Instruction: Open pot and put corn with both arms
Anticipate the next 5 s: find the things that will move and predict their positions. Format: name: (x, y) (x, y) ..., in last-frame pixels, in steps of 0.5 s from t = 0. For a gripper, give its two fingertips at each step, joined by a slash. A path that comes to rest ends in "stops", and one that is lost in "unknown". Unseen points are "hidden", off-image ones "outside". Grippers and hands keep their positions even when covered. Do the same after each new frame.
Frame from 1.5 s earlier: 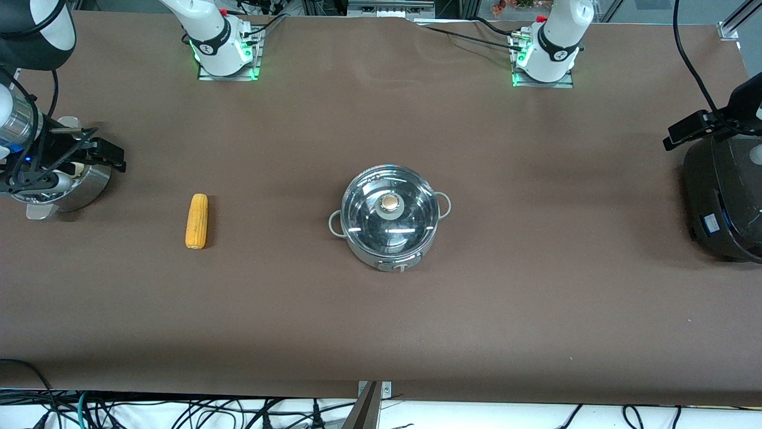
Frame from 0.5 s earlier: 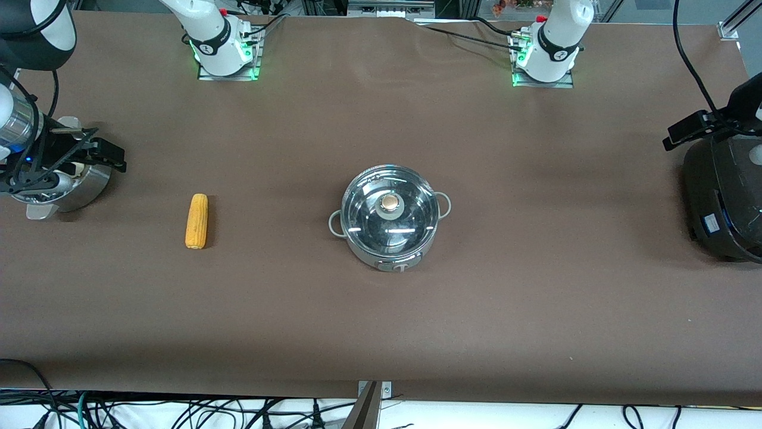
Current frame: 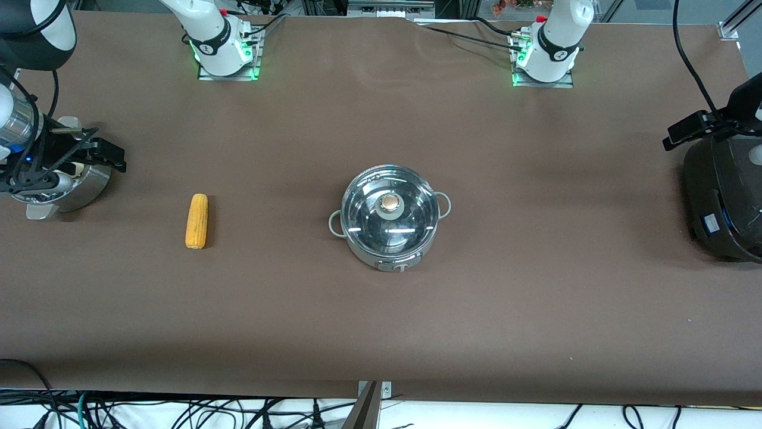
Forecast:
robot's left gripper: (667, 145)/(713, 138) (666, 145)/(713, 138) (666, 145)/(713, 138) (666, 145)/(713, 138) (666, 145)/(713, 137) (664, 142)/(711, 136) (662, 139)/(710, 134) (649, 146)/(695, 141) (613, 146)/(659, 144) (509, 164)/(550, 156) (426, 186)/(464, 178)
robot's right gripper: (75, 171)/(122, 168) (75, 171)/(122, 168) (75, 171)/(122, 168) (75, 171)/(122, 168) (75, 171)/(121, 168) (77, 174)/(122, 172) (105, 199)/(146, 196) (141, 230)/(177, 227) (164, 230)/(197, 227) (173, 223)/(205, 221) (175, 224)/(206, 223)

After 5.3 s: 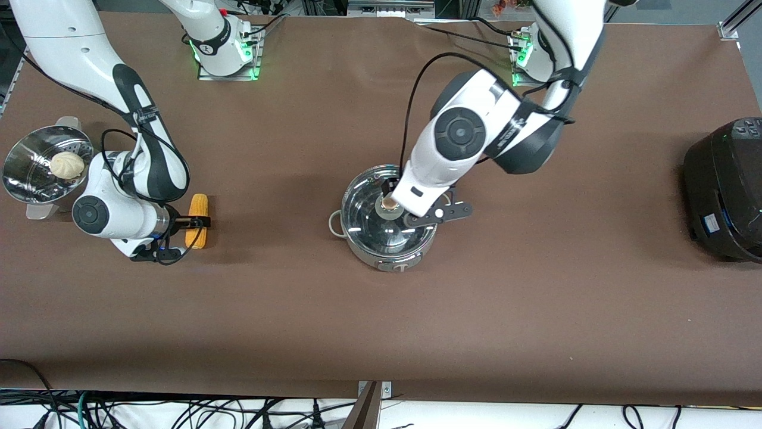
yellow corn cob: (196, 222) (196, 222) (195, 222) (181, 221) (156, 208) (201, 196) (253, 185) (309, 182) (372, 204) (388, 207) (392, 206)
glass pot lid with knob: (389, 210) (389, 210) (389, 210) (389, 210) (389, 210) (446, 214) (508, 219) (555, 223) (562, 226) stops
robot's left gripper: (394, 194)/(432, 187) (372, 200)/(408, 195) (375, 204)/(403, 199) (378, 205)/(399, 201) (379, 205)/(398, 202) (400, 211)/(420, 207) (501, 215)/(522, 215) (563, 221)/(581, 224) (564, 220)/(582, 223) (561, 219)/(578, 223) (556, 217)/(588, 223)
robot's right gripper: (176, 226)/(206, 224) (183, 227)/(207, 226) (189, 227)/(203, 226) (177, 227)/(188, 226) (152, 214)/(164, 214) (124, 199)/(138, 198) (192, 191)/(206, 191) (312, 185)/(325, 184) (373, 189)/(385, 187) (385, 198)/(397, 196) (388, 201)/(400, 199)

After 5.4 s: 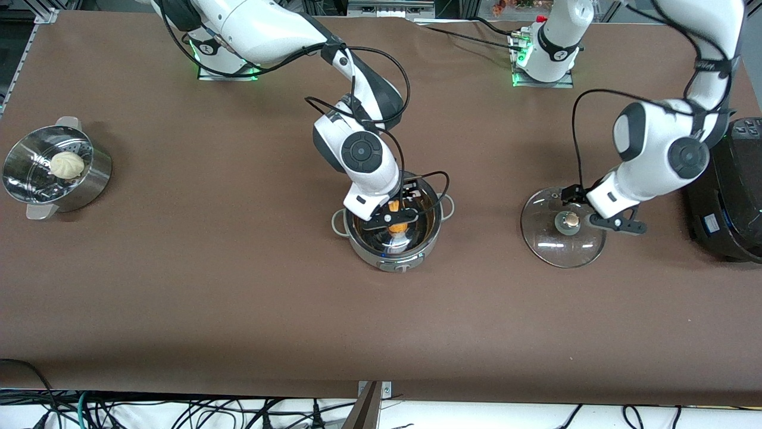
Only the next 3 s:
robot's left gripper: (565, 204)/(598, 210) (592, 182)/(631, 190) (642, 136)/(691, 141) (681, 123)/(732, 120) (652, 131)/(702, 128) (647, 131)/(696, 127) (646, 130)/(695, 126)
robot's right gripper: (379, 203)/(408, 198) (366, 197)/(400, 191) (298, 203)/(338, 194) (179, 195)/(226, 190) (99, 197)/(143, 198) (66, 154)/(112, 156) (60, 142)/(110, 145)

